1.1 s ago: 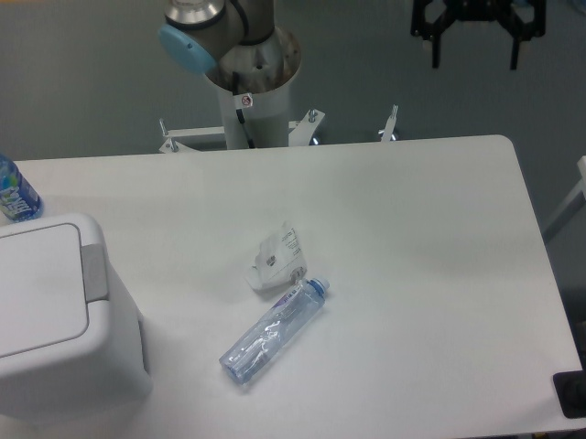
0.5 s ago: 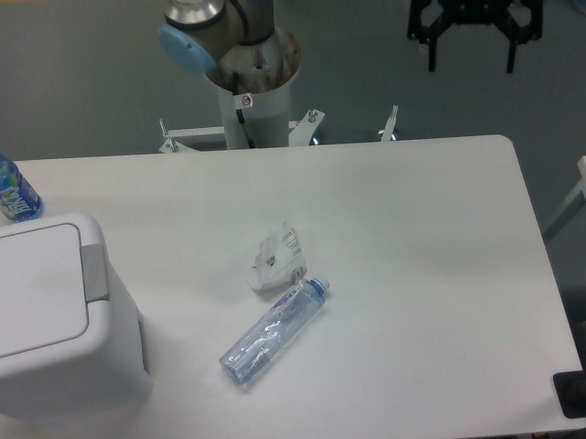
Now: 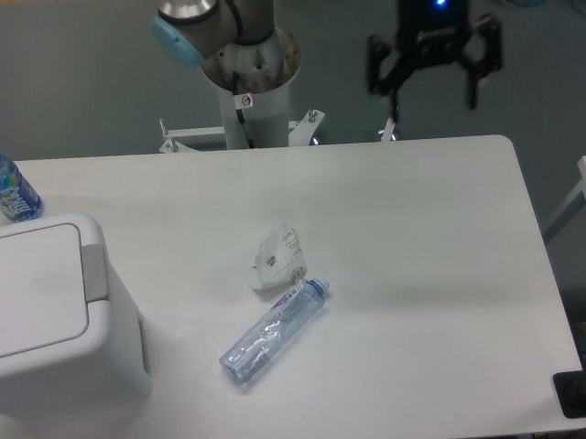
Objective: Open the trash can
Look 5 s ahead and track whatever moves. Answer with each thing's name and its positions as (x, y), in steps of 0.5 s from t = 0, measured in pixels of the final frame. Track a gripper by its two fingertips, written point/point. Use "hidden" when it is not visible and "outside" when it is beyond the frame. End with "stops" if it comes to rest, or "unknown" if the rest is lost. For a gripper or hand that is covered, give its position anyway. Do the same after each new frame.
gripper: (470, 106)/(399, 120) (351, 177)/(287, 190) (282, 220)/(216, 225) (225, 256)/(154, 258) (199, 264)/(126, 264) (185, 267)/(112, 267) (184, 271)/(111, 270) (177, 271)/(105, 270) stops

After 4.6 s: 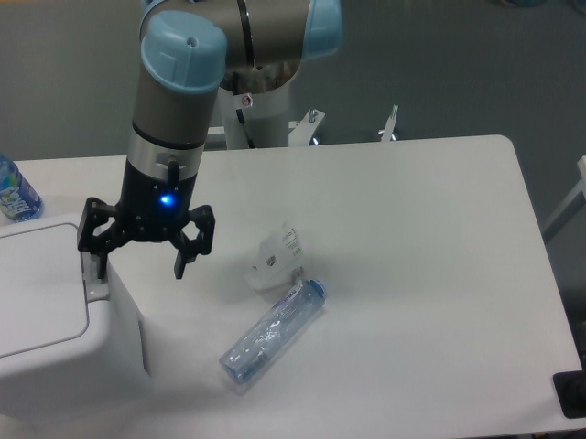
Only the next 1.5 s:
gripper: (176, 274)/(104, 273) (176, 275)/(104, 274) (176, 274)/(99, 271) (308, 235)/(232, 242)

